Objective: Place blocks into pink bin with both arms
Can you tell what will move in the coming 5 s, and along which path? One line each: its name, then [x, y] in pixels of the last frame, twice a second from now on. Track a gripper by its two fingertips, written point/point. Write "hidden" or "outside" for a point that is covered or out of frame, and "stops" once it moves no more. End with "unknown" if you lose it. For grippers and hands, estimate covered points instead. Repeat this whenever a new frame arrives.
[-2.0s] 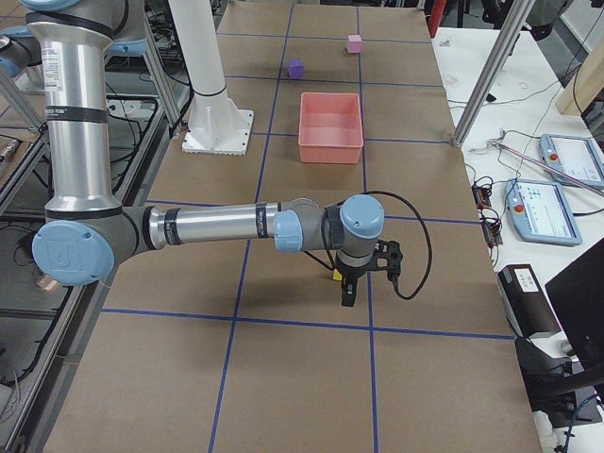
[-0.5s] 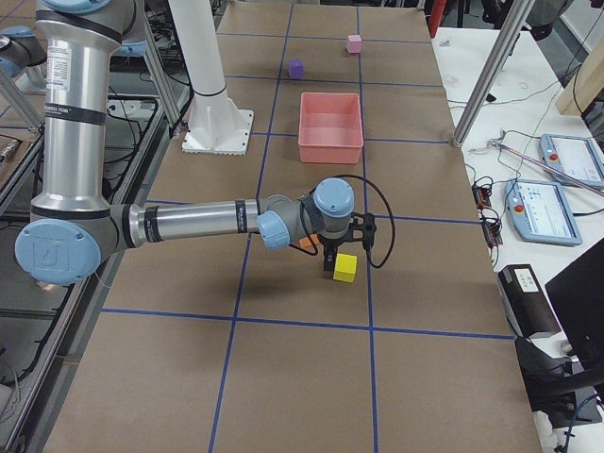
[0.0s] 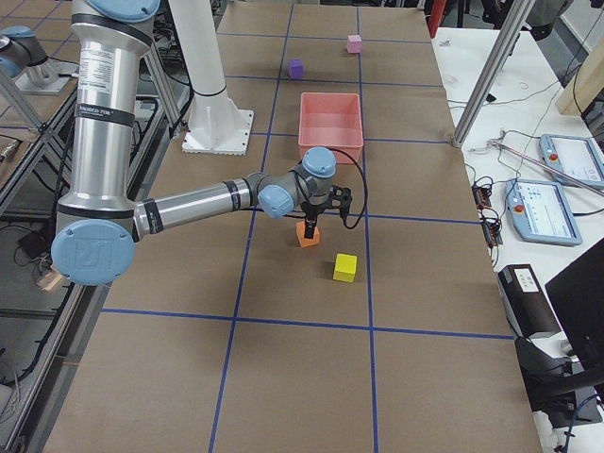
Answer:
orange block: [308, 234] [308, 234] [308, 234] [308, 234] [308, 232] [321, 204] [329, 174] [328, 151] [327, 128] [326, 129] [323, 135]
robot's left gripper: outside outside outside outside outside/[331, 1] [325, 19]/[329, 24] [311, 43]/[317, 50] [299, 60]/[304, 68] [297, 59]/[302, 68] stops
robot's right gripper: [312, 211]/[309, 236] [304, 217]/[304, 239] [300, 217]/[304, 239] [300, 220]/[306, 241] [301, 223]/[306, 241] [313, 200]/[315, 214] [336, 140]/[335, 153] [333, 113]/[331, 124] [324, 118]/[322, 128] [323, 123]/[320, 134] [324, 117]/[320, 133]

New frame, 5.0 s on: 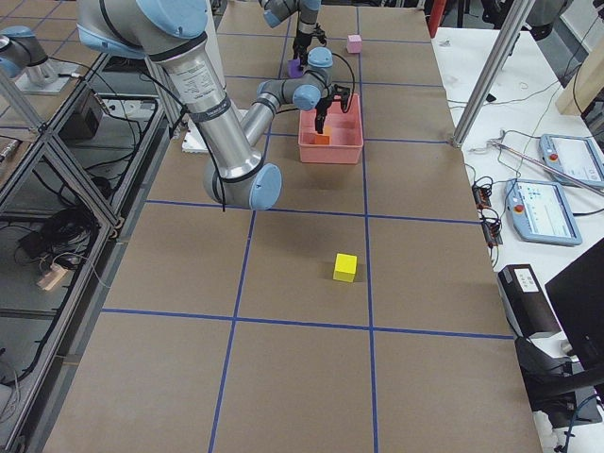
yellow block: [345, 267] [345, 267] [345, 267] [345, 267] [345, 267] [345, 267] [345, 267] [346, 265] [349, 256] [345, 190] [340, 116]
purple block: [295, 69] [306, 67] [317, 65] [332, 76] [346, 94] [340, 105] [341, 110] [342, 113] [342, 113] hidden hidden
robot's left gripper: [294, 61]/[300, 70] [294, 64]/[297, 70] [304, 57]/[309, 61] [337, 71]/[345, 75] [343, 92]/[351, 98] [337, 100]/[345, 107] [335, 99]/[346, 108] [336, 98]/[348, 107] [346, 75]/[359, 82] [332, 41]/[337, 49] [333, 18]/[333, 27]
robot's right gripper: [324, 117]/[321, 133] [338, 121]/[333, 141] [347, 178]/[347, 202] [348, 219]/[351, 243] [348, 234]/[353, 258] [348, 245]/[352, 269] [352, 253]/[352, 277] [349, 254]/[347, 278] [350, 252]/[350, 269] [366, 167]/[364, 181] [337, 106]/[332, 117]

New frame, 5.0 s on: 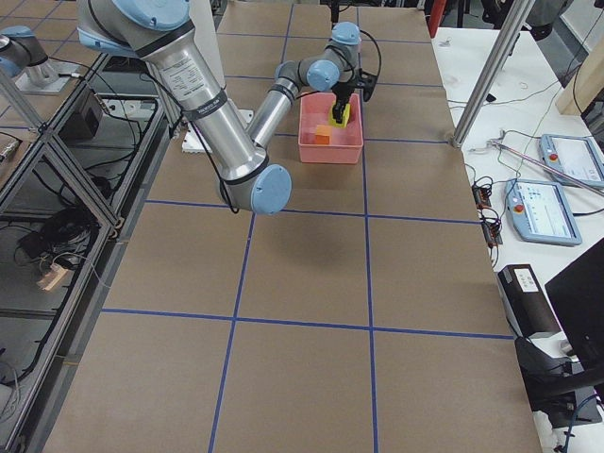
yellow block: [340, 115] [332, 117] [325, 118] [323, 120] [330, 125] [330, 125] [330, 125] hidden hidden hidden hidden
pink block: hidden hidden hidden [354, 43] [355, 44] [359, 45] [359, 53] [346, 76] [336, 90] [326, 101] [316, 111]
robot's left gripper: [333, 18]/[333, 26] [341, 18]/[341, 27] [346, 23]/[348, 32] [350, 28]/[353, 37] [349, 36]/[354, 45] [349, 44]/[352, 50] [358, 50]/[363, 53] [341, 82]/[349, 86] [315, 104]/[323, 109] [309, 100]/[316, 106] [307, 96]/[319, 105]
robot's right gripper: [337, 106]/[332, 117] [324, 101]/[319, 111] [320, 103]/[314, 113] [321, 98]/[312, 114] [329, 100]/[320, 117] [342, 107]/[331, 124] [355, 126]/[344, 145] [357, 161]/[350, 181] [357, 169]/[351, 190] stops

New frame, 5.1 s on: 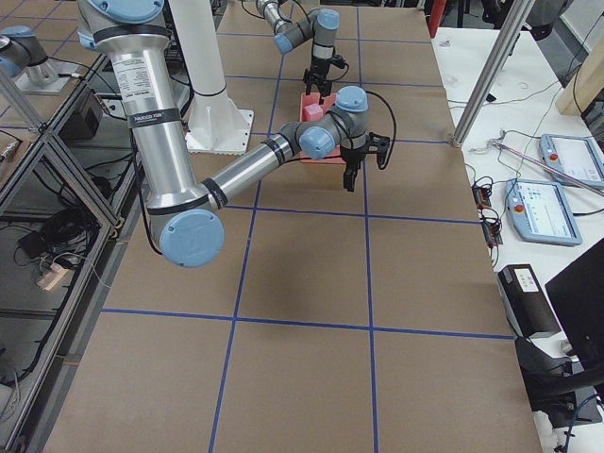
robot's left gripper: [310, 92]/[323, 100] [323, 60]/[334, 65] [329, 24]/[331, 31] [334, 0]/[331, 8] outside/[330, 1] outside/[330, 1] outside/[330, 1] outside/[329, 2] outside/[330, 2] stops
robot's right gripper: [357, 170]/[351, 191] [359, 187]/[354, 209] [354, 222]/[353, 250] [336, 251]/[336, 282] [333, 253]/[333, 284] [334, 259]/[336, 290] [334, 262]/[336, 293] [334, 262]/[336, 293] [334, 261]/[336, 292] [332, 261]/[333, 292] [325, 267]/[325, 298]

